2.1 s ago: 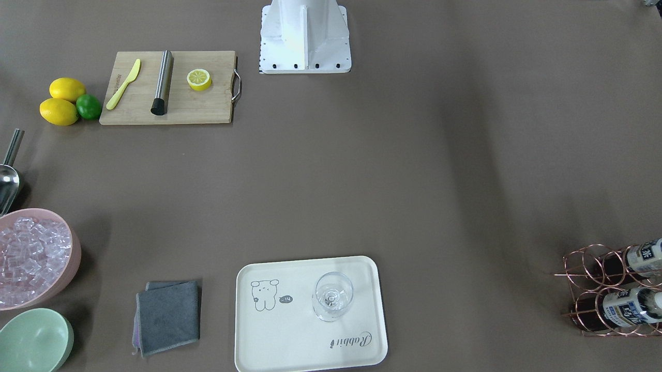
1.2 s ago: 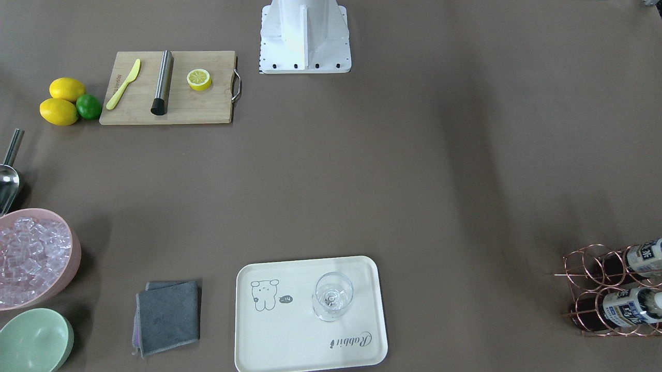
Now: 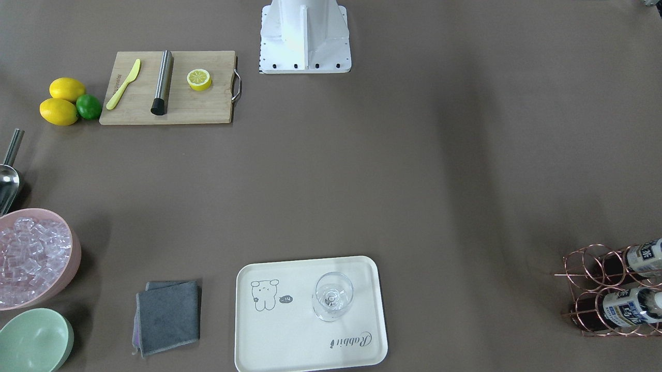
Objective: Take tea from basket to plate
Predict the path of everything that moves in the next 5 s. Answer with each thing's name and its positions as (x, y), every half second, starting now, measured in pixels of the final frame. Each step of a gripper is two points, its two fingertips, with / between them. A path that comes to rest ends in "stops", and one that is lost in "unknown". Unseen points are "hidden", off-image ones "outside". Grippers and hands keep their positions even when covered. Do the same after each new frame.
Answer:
copper wire basket: (619, 290) (619, 290) (619, 290) (619, 290) (619, 290) (619, 290) (615, 288) (600, 276) (586, 265) (507, 226) (411, 180)
tea bottle with white cap: (620, 309) (620, 309) (620, 309) (620, 309) (620, 309) (620, 309) (613, 307) (588, 300) (562, 292) (477, 251) (377, 200)
tea bottle with white cap: (632, 261) (632, 261) (632, 261) (632, 261) (632, 261) (632, 261) (627, 259) (607, 249) (587, 240) (509, 203) (415, 160)
tea bottle with white cap: hidden hidden hidden hidden hidden hidden hidden hidden (639, 279) (560, 245) (458, 202)
robot's left gripper: outside outside outside outside outside outside outside outside outside (512, 134)/(520, 141) (368, 82)/(371, 87)
robot's right gripper: outside outside outside (37, 164)/outside (99, 157)/(61, 197) (130, 148)/(98, 189) (169, 129)/(147, 168) (216, 115)/(205, 150) (222, 112)/(211, 149) (221, 106)/(211, 144) (204, 97)/(192, 134)

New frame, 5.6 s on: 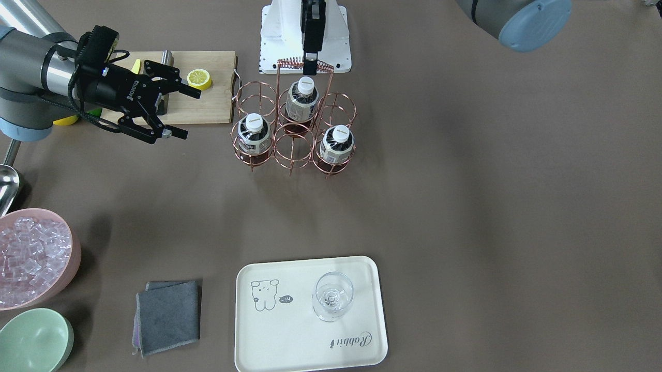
copper wire basket: (294, 124) (284, 141) (290, 143) (298, 144) (304, 144) (306, 141) stops
tea bottle with white cap: (253, 138) (243, 156) (249, 160) (257, 162) (264, 164) (267, 162) (270, 159) (270, 158) (270, 156) (269, 152) (267, 144)
tea bottle with white cap: (300, 106) (290, 122) (294, 125) (300, 126) (305, 126) (306, 122) (307, 118) stops
tea bottle with white cap: (334, 149) (327, 162) (332, 164) (340, 164) (346, 163) (347, 158) (349, 153) stops
robot's left gripper: (297, 74)/(297, 78) (290, 78)/(291, 82) (299, 85)/(300, 89) (306, 88)/(308, 92) (308, 87)/(309, 92) (309, 88)/(310, 92) stops
robot's right gripper: (200, 96)/(188, 133) (202, 96)/(191, 133) (213, 93)/(203, 130) (218, 92)/(209, 129) (232, 96)/(224, 133) (249, 111)/(241, 148) (261, 122)/(252, 160) (274, 122)/(266, 160) (282, 126)/(275, 155) (283, 132)/(280, 146) (280, 120)/(277, 135)

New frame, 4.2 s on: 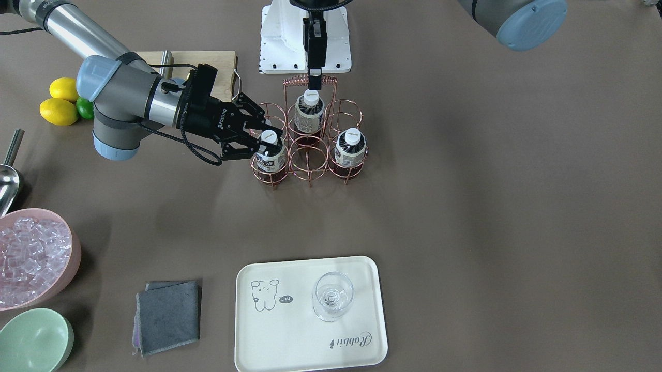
copper wire basket: (308, 136) (308, 137) (308, 137) (307, 137) (332, 140) (358, 142) (424, 201) (500, 250) (577, 291) (634, 318) (631, 307)
tea bottle with white cap: (270, 156) (268, 148) (266, 140) (264, 131) (257, 212) (250, 294) (260, 304) (265, 299) (267, 295) stops
tea bottle with white cap: (308, 117) (308, 117) (308, 117) (307, 117) (335, 120) (364, 122) (428, 179) (507, 230) (588, 271) (648, 298) (643, 282)
tea bottle with white cap: (350, 152) (350, 152) (350, 151) (350, 151) (376, 158) (402, 165) (469, 230) hidden hidden hidden hidden
robot's left gripper: (313, 89)/(315, 93) (313, 89)/(315, 93) (313, 89)/(315, 93) (312, 88)/(314, 93) (320, 86)/(321, 90) (374, 84)/(376, 88) (476, 142)/(480, 148) (661, 257)/outside outside outside outside
robot's right gripper: (282, 130)/(278, 152) (282, 128)/(280, 142) (278, 105)/(273, 121) (258, 115)/(248, 136) (220, 246)/(201, 270) (256, 302)/(237, 322) (278, 296)/(262, 312) (281, 288)/(267, 303) (282, 283)/(269, 297) (282, 280)/(264, 299) (277, 268)/(235, 312)

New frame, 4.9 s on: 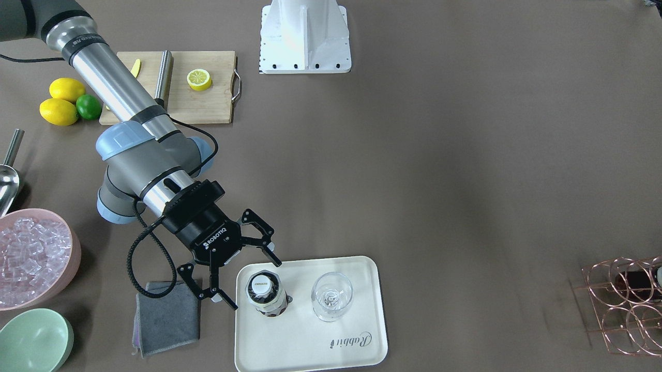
robot's left gripper: outside outside outside outside outside/(653, 113) outside/(644, 85) outside/(636, 78) outside/(644, 77) outside/(652, 77) outside/(657, 78) outside
robot's right gripper: (279, 268)/(238, 310) (246, 234)/(207, 285) (188, 182)/(148, 228) (108, 134)/(68, 160) (33, 150)/outside outside outside outside outside stops

